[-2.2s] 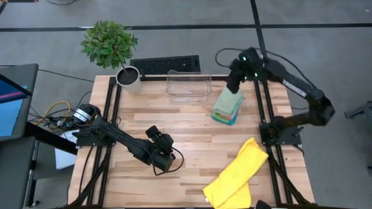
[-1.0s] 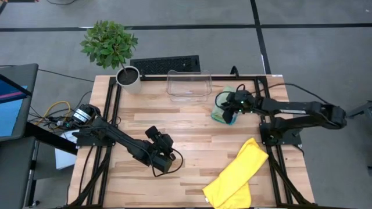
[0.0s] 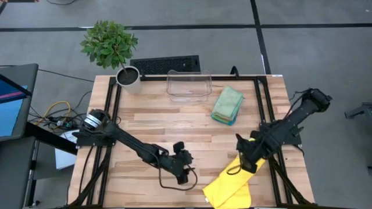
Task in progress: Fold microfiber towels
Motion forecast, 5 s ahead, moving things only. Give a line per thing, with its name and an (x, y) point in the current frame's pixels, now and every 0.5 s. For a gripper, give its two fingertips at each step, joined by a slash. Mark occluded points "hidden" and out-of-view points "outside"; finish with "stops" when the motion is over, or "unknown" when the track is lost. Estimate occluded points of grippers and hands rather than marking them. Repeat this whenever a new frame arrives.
yellow microfiber towel: (236, 177) (236, 177) (236, 177) (232, 176) (223, 174) (215, 172) (213, 172) (213, 172) (213, 169) (209, 161) (204, 172)
robot's left gripper: (193, 159)/(195, 167) (206, 178)/(206, 187) (205, 184)/(206, 193) (203, 188)/(203, 188) (181, 169)/(181, 169) (179, 169)/(179, 169) (180, 167)/(180, 167) (180, 166)/(180, 166) (180, 166)/(180, 166) (180, 168)/(180, 168) (171, 174)/(171, 174)
robot's right gripper: (247, 157)/(248, 152) (248, 162)/(249, 158) (248, 165)/(249, 160) (245, 162)/(246, 157) (240, 152)/(242, 147) (236, 149)/(238, 141) (238, 155)/(239, 146) (236, 153)/(237, 144) (237, 151)/(237, 150) (236, 148)/(236, 147) (232, 164)/(233, 161)

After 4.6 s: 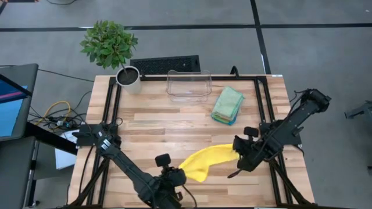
yellow microfiber towel: (208, 159) (203, 175) (201, 174) (201, 174) (201, 174) (203, 166) (201, 170) stops
robot's left gripper: (178, 169)/(178, 169) (172, 173)/(172, 173) (173, 167)/(173, 167) (173, 167)/(173, 167) (173, 167)/(173, 167) (171, 173)/(171, 173) (166, 177)/(166, 177) (168, 174)/(168, 174) stops
robot's right gripper: (237, 149)/(237, 148) (234, 163)/(234, 159) (228, 163)/(229, 154) (223, 162)/(224, 154) (226, 160)/(226, 160) (230, 159)/(230, 159) (230, 165)/(232, 155) (227, 163)/(228, 154) (220, 157)/(221, 148) (220, 157)/(221, 150) (224, 155)/(224, 154)

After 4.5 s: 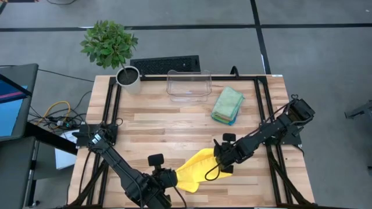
yellow microfiber towel: (202, 169) (202, 170) (202, 172) (203, 173) (203, 173) (203, 173) (202, 176) (202, 182) (201, 189) (197, 185) (196, 185)
robot's left gripper: (169, 173)/(169, 173) (169, 173)/(169, 173) (166, 183)/(166, 183) (167, 181)/(167, 181) (168, 180)/(168, 180) (168, 180)/(168, 180) (168, 179)/(168, 179) (169, 189)/(169, 189) (168, 202)/(168, 202) (169, 190)/(169, 190) (169, 190)/(169, 190)
robot's right gripper: (220, 157)/(221, 150) (224, 155)/(224, 154) (232, 163)/(232, 162) (232, 166)/(233, 157) (225, 163)/(226, 154) (222, 162)/(223, 152) (223, 157)/(224, 157) (230, 166)/(230, 166) (231, 181)/(232, 178) (226, 181)/(226, 171) (217, 176)/(217, 167)

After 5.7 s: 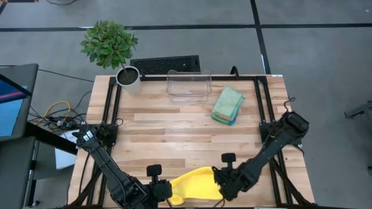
yellow microfiber towel: (196, 185) (196, 179) (195, 174) (199, 158) (199, 160) (200, 162) (201, 165) (201, 166) stops
robot's left gripper: (169, 189)/(169, 189) outside (166, 174)/(166, 174) (163, 148)/(163, 148) (166, 140)/(166, 140) (167, 153)/(167, 153) (171, 166)/(171, 166) (172, 172)/(172, 172) (170, 179)/(170, 179) (171, 184)/(171, 184) (170, 187)/(170, 190)
robot's right gripper: (221, 174)/(221, 174) (228, 190)/(228, 190) (226, 152)/(226, 152) (229, 131)/(229, 131) (229, 125)/(229, 125) (233, 144)/(233, 144) (237, 160)/(237, 160) (235, 169)/(235, 169) (236, 168)/(236, 167) (239, 170)/(240, 169) (239, 173)/(240, 171)

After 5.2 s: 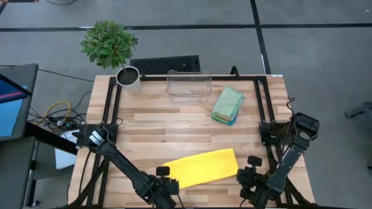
yellow microfiber towel: (201, 169) (201, 169) (201, 169) (201, 169) (201, 169) (201, 170) (201, 170) (201, 170) (199, 170) (196, 170) (193, 171)
robot's left gripper: (170, 186)/(170, 192) (171, 180)/(172, 189) (182, 175)/(184, 182) (170, 176)/(173, 181) (170, 176)/(172, 181) (173, 176)/(175, 181) (173, 172)/(175, 177) (172, 167)/(174, 172) (173, 168)/(175, 172) (176, 170)/(178, 175) (176, 170)/(178, 175)
robot's right gripper: (240, 175)/(241, 171) (236, 182)/(238, 172) (228, 169)/(231, 164) (230, 168)/(231, 164) (231, 169)/(232, 165) (233, 154)/(235, 149) (230, 151)/(234, 143) (232, 152)/(234, 148) (228, 153)/(228, 152) (211, 162)/(211, 162) (199, 163)/(199, 162)

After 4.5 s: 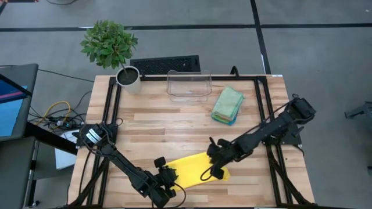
robot's right gripper: (211, 162)/(211, 162) (199, 163)/(199, 162) (196, 159)/(196, 158) (195, 162)/(196, 155) (195, 163)/(196, 155) (190, 159)/(190, 152) (189, 163)/(189, 155) (192, 160)/(192, 155) (198, 157)/(198, 156) (200, 155)/(201, 153) (202, 157)/(203, 154)

